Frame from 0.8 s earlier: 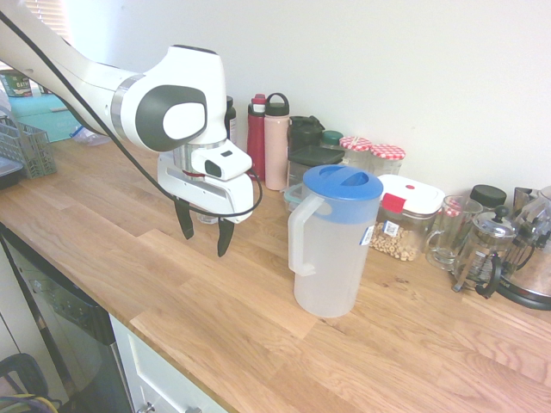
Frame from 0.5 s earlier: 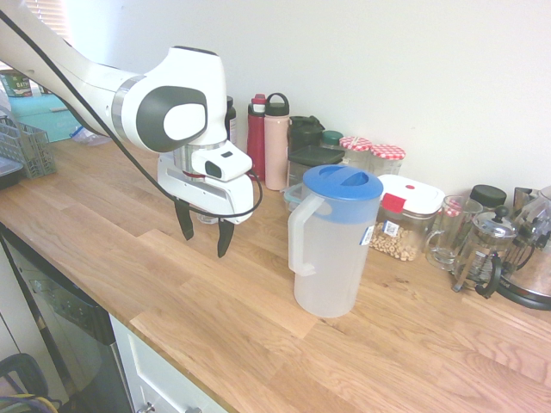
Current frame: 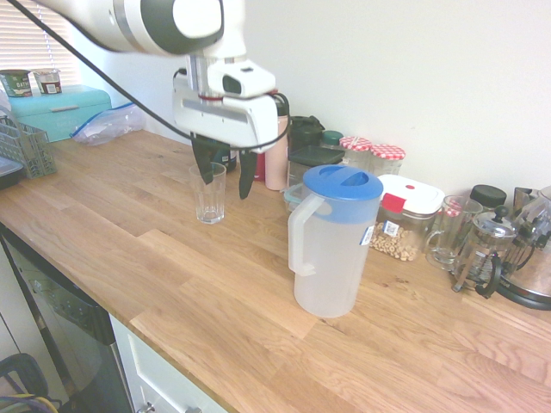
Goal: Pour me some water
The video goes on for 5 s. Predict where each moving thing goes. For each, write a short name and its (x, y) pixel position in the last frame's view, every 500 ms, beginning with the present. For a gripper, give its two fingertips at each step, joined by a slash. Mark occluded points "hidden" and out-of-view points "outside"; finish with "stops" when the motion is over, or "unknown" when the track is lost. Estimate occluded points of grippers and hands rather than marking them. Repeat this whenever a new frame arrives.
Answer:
translucent pitcher with blue lid: (332, 240) (332, 240) (332, 240) (332, 240) (332, 240) (330, 240) (332, 231) (310, 201) (275, 169) (240, 164) (242, 177)
gripper: (243, 194)/(211, 181) (299, 170)/(260, 154) (328, 206)/(286, 186) (322, 234)/(280, 212) (314, 231)/(288, 218) (310, 228)/(301, 223) (313, 225)/(308, 223) (309, 178)/(304, 176) (263, 147)/(258, 146) (240, 140)/(235, 140) (248, 143)/(244, 144)

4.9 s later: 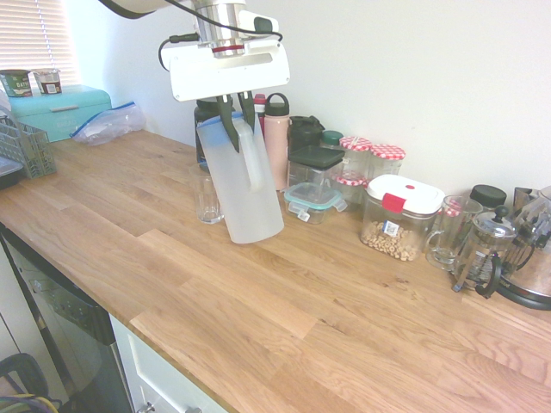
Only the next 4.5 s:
translucent pitcher with blue lid: (241, 176) (244, 179) (247, 181) (249, 182) (251, 179) (270, 183) (289, 187) (324, 185) (348, 194) (346, 207)
gripper: (247, 144)/(243, 145) (246, 139)/(242, 141) (249, 140)/(246, 141) (246, 141)/(243, 142) (247, 136)/(243, 138) (265, 99)/(260, 101) (293, 156)/(288, 156) (314, 158)/(309, 157) (337, 183)/(332, 182) (324, 204)/(320, 203)

